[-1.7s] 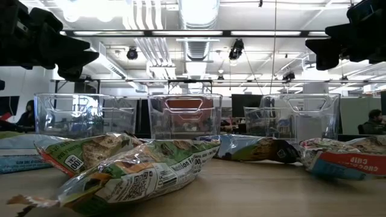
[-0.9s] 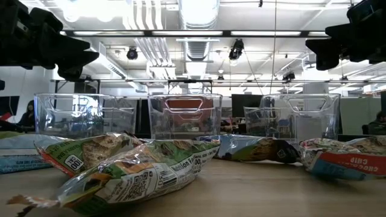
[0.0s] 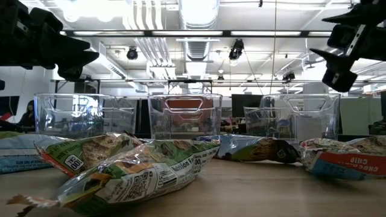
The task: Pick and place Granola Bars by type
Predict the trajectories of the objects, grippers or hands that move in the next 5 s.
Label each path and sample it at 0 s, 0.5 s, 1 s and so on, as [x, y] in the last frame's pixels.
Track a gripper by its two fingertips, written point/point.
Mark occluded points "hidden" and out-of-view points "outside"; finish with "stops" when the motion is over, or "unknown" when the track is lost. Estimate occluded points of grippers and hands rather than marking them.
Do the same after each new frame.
blue and red granola bar: hidden hidden hidden hidden hidden hidden hidden [319, 46] [297, 92] [273, 133] [273, 133]
robot's right gripper: [319, 25]/[310, 49] [304, 15]/[297, 35] [320, 31]/[329, 56] outside outside outside outside [307, 48]/[307, 48] [289, 79]/[294, 80] [314, 73]/[323, 78] outside

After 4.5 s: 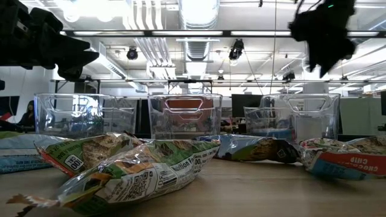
blue granola bar: hidden hidden hidden [350, 94] [270, 64] [209, 67] [195, 105] [184, 135] stops
robot's left gripper: [97, 61]/[91, 55] [97, 61]/[91, 55] [97, 61]/[91, 55] [97, 61]/[91, 55] [97, 61]/[91, 55] [97, 63]/[91, 56] [102, 56]/[99, 44] [101, 30]/[97, 16] [75, 53]/[77, 40] [21, 76]/[17, 65] outside
robot's right gripper: [314, 73]/[323, 78] outside outside outside [237, 37]/[239, 40] [191, 79]/[197, 85] [180, 60]/[191, 72] [182, 58]/[192, 70] [179, 52]/[189, 65] [182, 56]/[193, 68] [182, 57]/[193, 68]

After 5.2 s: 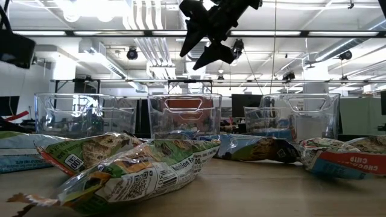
green granola bar: hidden hidden hidden hidden [19, 117] [80, 87] [96, 134] stops
robot's left gripper: outside outside outside outside outside [97, 72]/[99, 71] [104, 98]/[111, 95] [105, 47]/[107, 36] [34, 60]/[34, 47] outside outside
robot's right gripper: [182, 57]/[193, 68] [182, 57]/[193, 69] [182, 57]/[194, 69] [182, 58]/[194, 70] [183, 59]/[193, 69] [183, 59]/[193, 69] [187, 61]/[197, 71] [190, 60]/[198, 71] [210, 63]/[218, 73] [214, 69]/[222, 78] [219, 73]/[226, 82]

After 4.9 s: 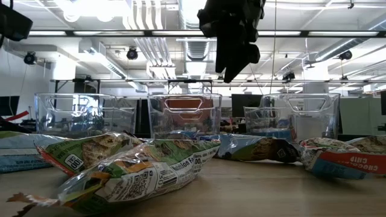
blue granola bar: [184, 135] [184, 135] [184, 135] [184, 135] [184, 135] [184, 135] [184, 135] [184, 135] [184, 135] [186, 135] [193, 135]
blue and purple granola bar: hidden hidden hidden hidden hidden [16, 81] [66, 53] [151, 70] [180, 94] [186, 120] [186, 134]
robot's left gripper: outside outside outside outside outside outside [91, 51]/[92, 49] [158, 69]/[159, 68] [185, 92]/[186, 91] [184, 94]/[190, 87] [151, 80]/[155, 73]
robot's right gripper: [219, 73]/[226, 82] [218, 73]/[225, 82] [209, 70]/[217, 80] [207, 70]/[216, 80] [210, 76]/[219, 85] [203, 74]/[213, 83] [195, 33]/[205, 45] [202, 18]/[213, 32] [205, 26]/[215, 37] [213, 34]/[223, 44] [224, 45]/[233, 55]

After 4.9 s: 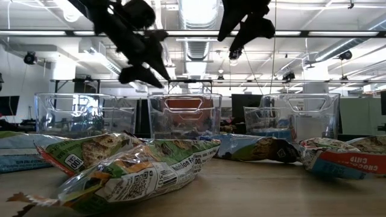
red-ended granola bar: [372, 151] [372, 151] [372, 151] [372, 151] [362, 153] [358, 127] [305, 36] [292, 78] [297, 133] stops
chocolate chip granola bar: [340, 160] [340, 160] [340, 160] [340, 160] [324, 159] [320, 159] stops
robot's left gripper: [161, 85]/[166, 79] [128, 56]/[132, 47] [120, 61]/[124, 53] [122, 56]/[126, 46] [120, 57]/[125, 46] [115, 63]/[118, 53] [110, 75]/[112, 68] [113, 75]/[118, 67] [117, 71]/[123, 62] [117, 71]/[123, 62] [113, 73]/[119, 63]
robot's right gripper: [220, 42]/[230, 51] [273, 57]/[284, 72] [341, 59]/[366, 81] outside outside outside [298, 47]/[299, 47] [288, 82]/[289, 82] [279, 107]/[288, 107] [270, 77]/[275, 81] [280, 81]/[279, 88]

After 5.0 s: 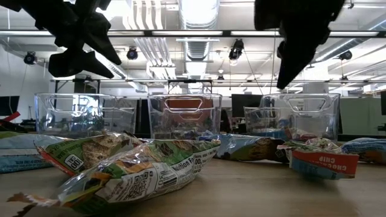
robot's left gripper: [113, 73]/[119, 63] [103, 81]/[109, 72] [53, 54]/[47, 36] outside [0, 72]/outside outside [11, 68]/[4, 53] [17, 70]/[8, 56] [30, 65]/[25, 48] [18, 92]/[20, 76] [17, 121]/[25, 108]
robot's right gripper: [280, 81]/[279, 88] [280, 88]/[280, 97] [288, 92]/[287, 100] [294, 99]/[290, 105] [288, 100]/[285, 105] [288, 100]/[285, 105] [284, 100]/[281, 105] [259, 56]/[262, 71] [262, 35]/[270, 53] [320, 44]/[315, 58] [341, 59]/[331, 69]

